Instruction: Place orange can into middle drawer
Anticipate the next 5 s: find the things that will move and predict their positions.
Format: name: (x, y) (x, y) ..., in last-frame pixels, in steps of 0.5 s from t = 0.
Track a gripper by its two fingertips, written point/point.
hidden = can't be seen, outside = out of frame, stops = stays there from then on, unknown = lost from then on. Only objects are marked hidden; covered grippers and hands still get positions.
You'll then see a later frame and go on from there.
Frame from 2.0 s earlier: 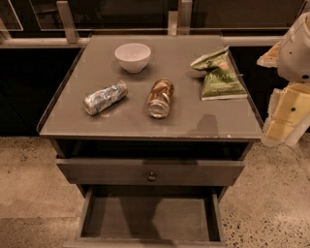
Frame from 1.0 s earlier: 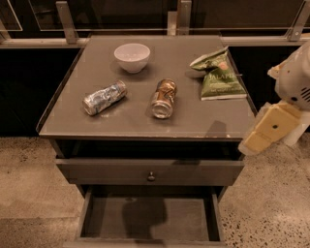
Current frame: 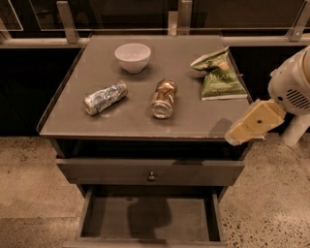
robot gripper: (229, 140)/(232, 134) (217, 120)/(219, 117) (204, 100)/(207, 101) (200, 97)/(203, 98) (185, 86)/(189, 90) (181, 83)/(186, 87) (177, 79)/(182, 84) (160, 83)/(165, 88) (146, 84)/(152, 89) (139, 89)/(144, 93) (137, 95)/(142, 99)

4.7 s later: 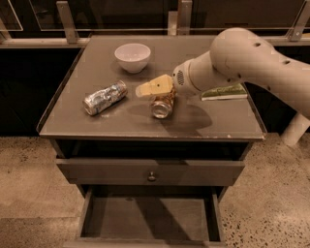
orange can: (163, 99) (163, 98) (164, 96) (166, 93) (167, 93) (166, 92) (174, 98) (185, 107) (191, 115) (197, 124) (199, 144)
robot gripper: (138, 92)/(143, 96) (136, 97)/(141, 101) (144, 97)/(149, 100) (153, 95)/(158, 97) (154, 94)/(159, 97) (154, 94)/(159, 96) (164, 99)/(169, 101) (176, 106)/(180, 108) (182, 115)/(186, 116) (188, 123)/(191, 124) (191, 143)/(194, 143)

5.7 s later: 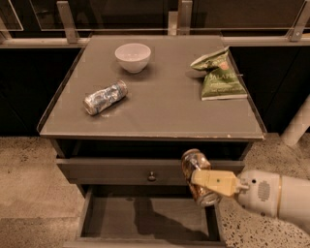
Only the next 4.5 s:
orange can: (201, 178) (203, 200) (204, 207) (204, 213) (201, 217) (193, 221) (188, 223) (188, 222) (186, 221) (186, 219)
robot gripper: (193, 177)/(195, 176) (197, 198)/(198, 196) (198, 205)/(199, 203) (198, 209)/(198, 210) (196, 214)/(195, 217) (190, 217)/(189, 222) (185, 218)/(185, 224) (184, 217)/(183, 223) (183, 216)/(183, 224) (182, 215)/(184, 225)

